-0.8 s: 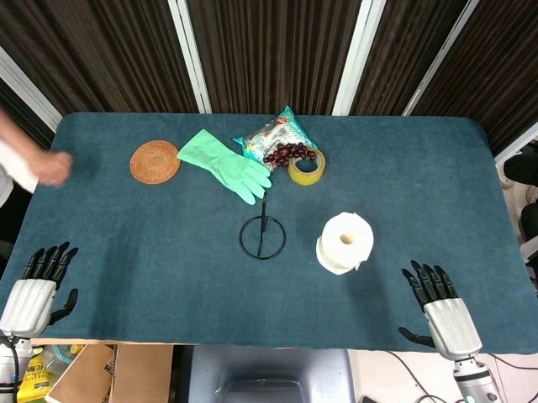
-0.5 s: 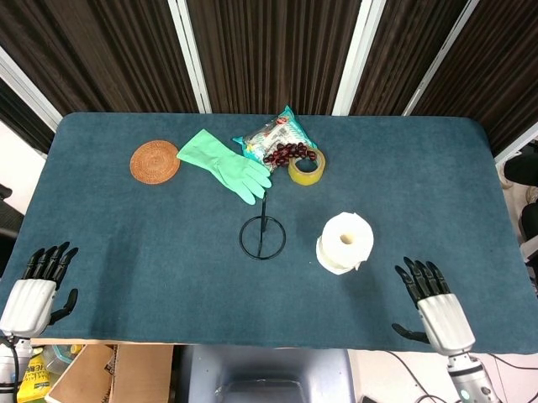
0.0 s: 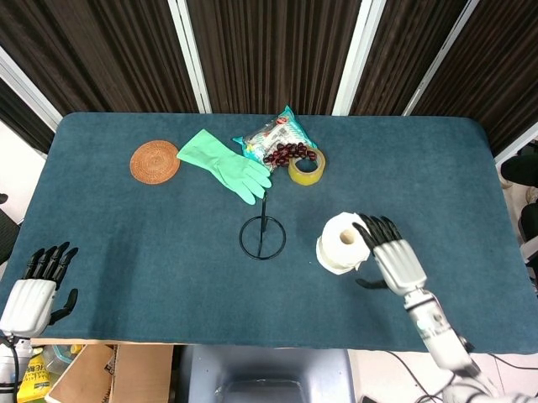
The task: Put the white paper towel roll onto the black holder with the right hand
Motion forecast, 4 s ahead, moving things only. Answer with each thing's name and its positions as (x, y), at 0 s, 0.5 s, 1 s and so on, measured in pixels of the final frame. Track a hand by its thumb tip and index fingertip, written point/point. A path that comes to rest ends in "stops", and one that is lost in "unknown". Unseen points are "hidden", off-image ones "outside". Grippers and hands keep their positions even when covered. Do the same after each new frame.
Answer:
white paper towel roll: (345, 243) (343, 242) (342, 238) (340, 220) (314, 194) (286, 189) (276, 195) (269, 209) (259, 230)
right robot hand: (356, 280)/(353, 223) (353, 269)/(349, 215) (351, 260)/(348, 208) (351, 247)/(352, 189) (327, 227)/(332, 158) (297, 221)/(301, 152) (285, 225)/(291, 157) (296, 236)/(300, 167) (320, 252)/(319, 183)

